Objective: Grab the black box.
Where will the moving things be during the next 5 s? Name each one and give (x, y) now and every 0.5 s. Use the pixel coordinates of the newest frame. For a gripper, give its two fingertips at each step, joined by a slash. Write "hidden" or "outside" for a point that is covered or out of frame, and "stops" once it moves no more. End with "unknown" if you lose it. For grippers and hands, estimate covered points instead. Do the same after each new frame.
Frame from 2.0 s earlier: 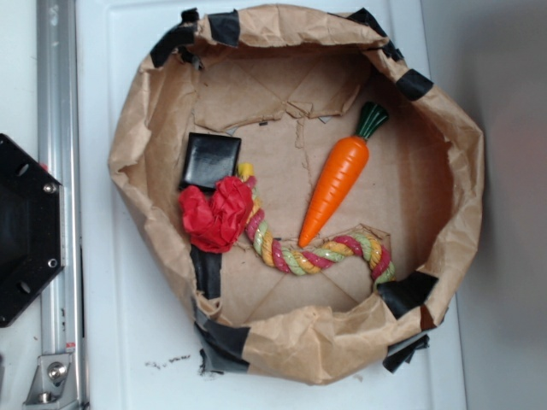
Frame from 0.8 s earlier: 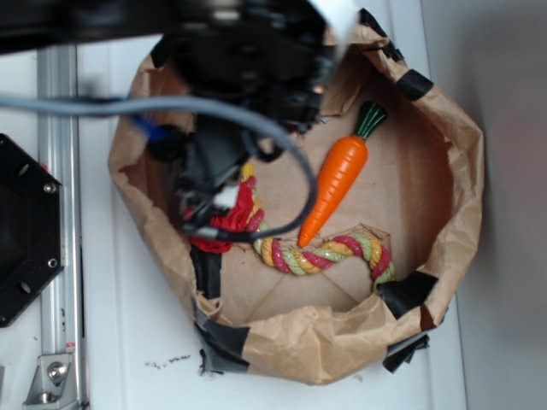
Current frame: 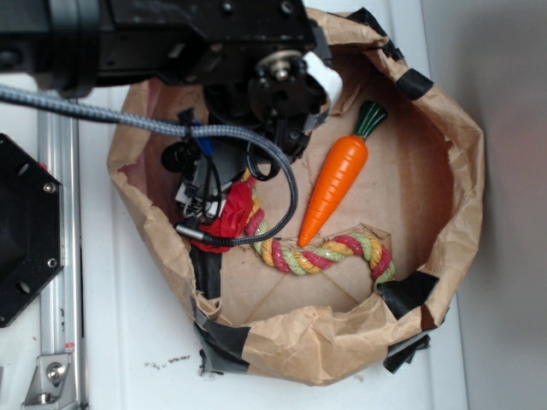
red crumpled paper: (216, 214) (216, 214) (216, 214) (227, 219) (245, 227) (262, 233) (270, 233) (261, 222) (229, 192) stops
multicolored twisted rope: (309, 244) (309, 244) (309, 244) (314, 246) (323, 248) (330, 249) (335, 249) (332, 243) stops
robot's right gripper: (248, 133)/(221, 206) (249, 133)/(221, 206) (228, 134)/(195, 205) (234, 135)/(201, 200) (260, 165)/(232, 227) (272, 179)/(244, 242) (274, 173)/(252, 235) (277, 120)/(267, 192) (313, 142)/(310, 187) (280, 150)/(263, 225) (253, 132)/(231, 209)

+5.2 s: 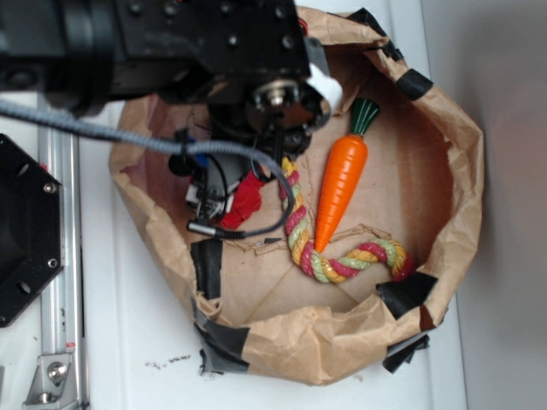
red crumpled paper: (229, 192) (229, 192) (229, 192) (229, 192) (229, 192) (229, 192) (229, 192) (237, 205) (240, 212) stops
robot's right gripper: (248, 125)/(228, 199) (245, 116)/(236, 189) (235, 135)/(257, 204) (249, 121)/(244, 196) (272, 123)/(230, 190) (266, 112)/(225, 180) (267, 104)/(217, 163) (270, 111)/(217, 163) (295, 135)/(243, 180) (294, 140)/(243, 182) (287, 134)/(238, 177)

